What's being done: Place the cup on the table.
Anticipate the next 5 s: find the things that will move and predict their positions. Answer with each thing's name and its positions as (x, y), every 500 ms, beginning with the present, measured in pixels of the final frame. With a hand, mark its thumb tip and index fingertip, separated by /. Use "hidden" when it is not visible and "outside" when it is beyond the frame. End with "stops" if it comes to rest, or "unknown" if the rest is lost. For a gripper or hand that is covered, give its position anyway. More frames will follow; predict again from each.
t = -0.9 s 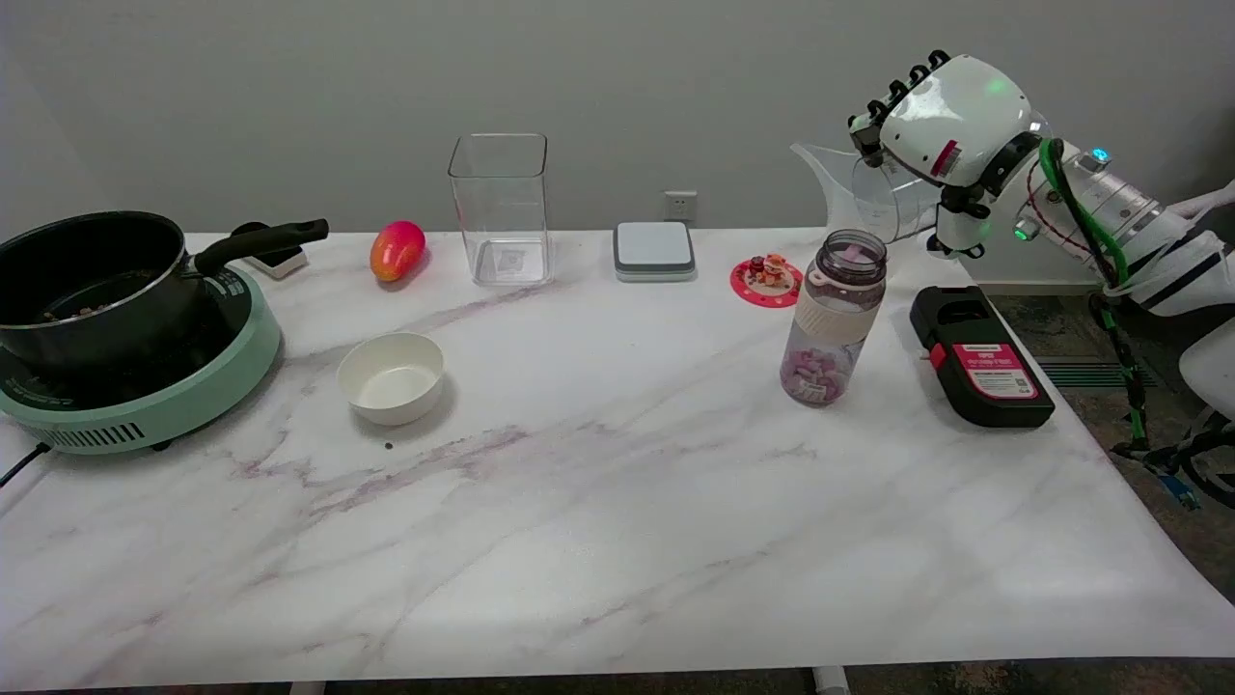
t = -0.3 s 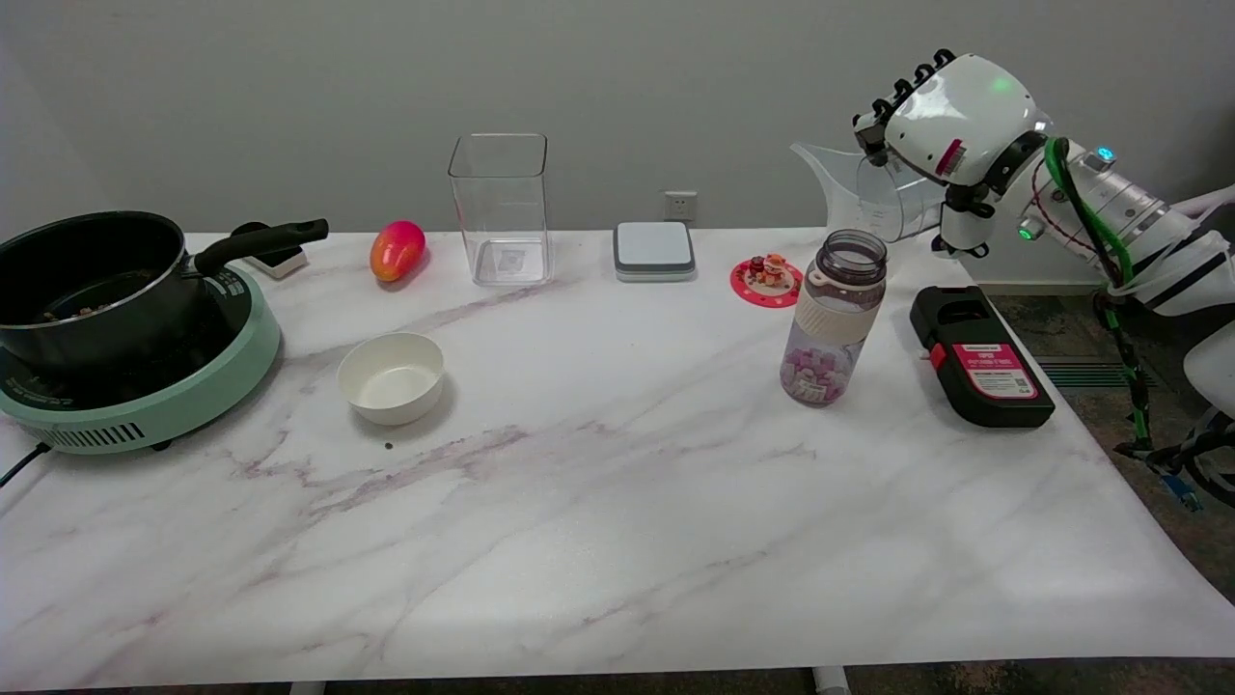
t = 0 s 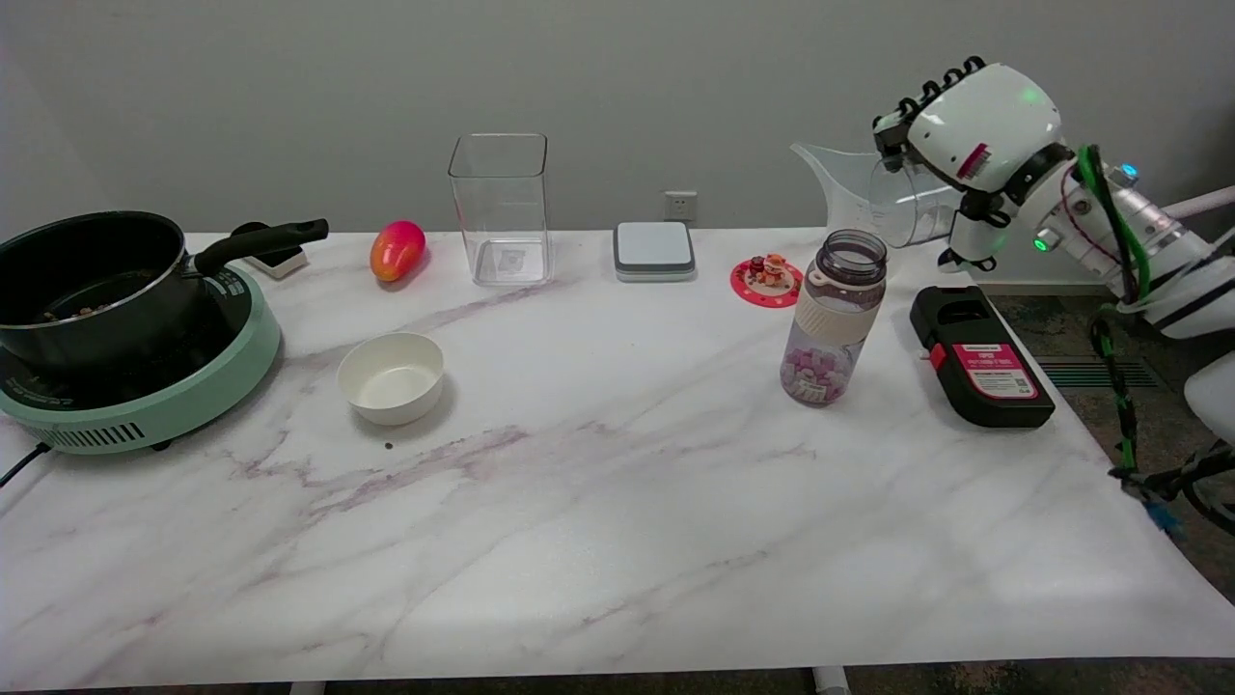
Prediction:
clear plastic measuring cup: (926, 195) (975, 247) (947, 321) (875, 393) (795, 434) (727, 425) (671, 408) (651, 402) (641, 406) (639, 416) (636, 425)
five-fingered robot hand: (942, 263)/(890, 160) (953, 334)/(946, 208) (894, 397)/(920, 262) (806, 465)/(854, 325) (735, 496)/(773, 361) (682, 481)/(701, 353) (638, 461)/(642, 339) (615, 460)/(622, 333) (605, 466)/(612, 337) (603, 477)/(610, 349) (600, 482)/(606, 358)

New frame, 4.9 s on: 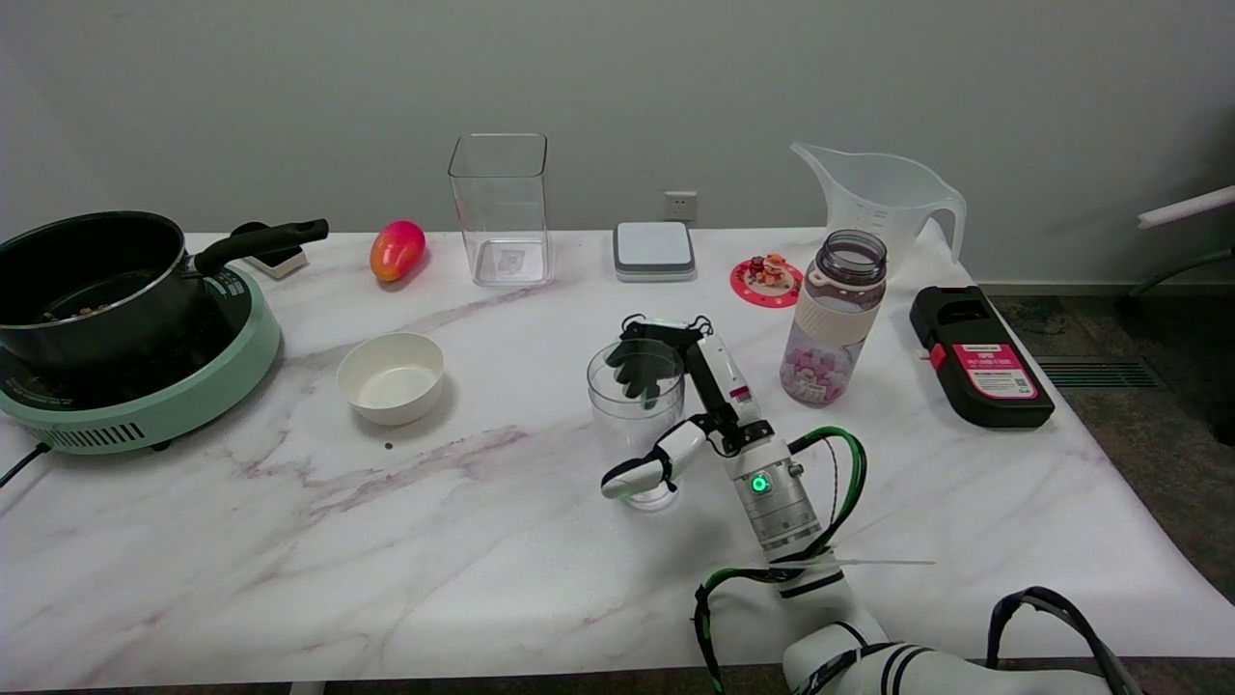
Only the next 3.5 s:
five-fingered robot hand: (602, 486)/(608, 359) (590, 466)/(601, 352) (584, 450)/(598, 344) (599, 451)/(604, 334) (611, 461)/(624, 301) (629, 474)/(658, 280) (659, 488)/(697, 282) (697, 484)/(723, 325)

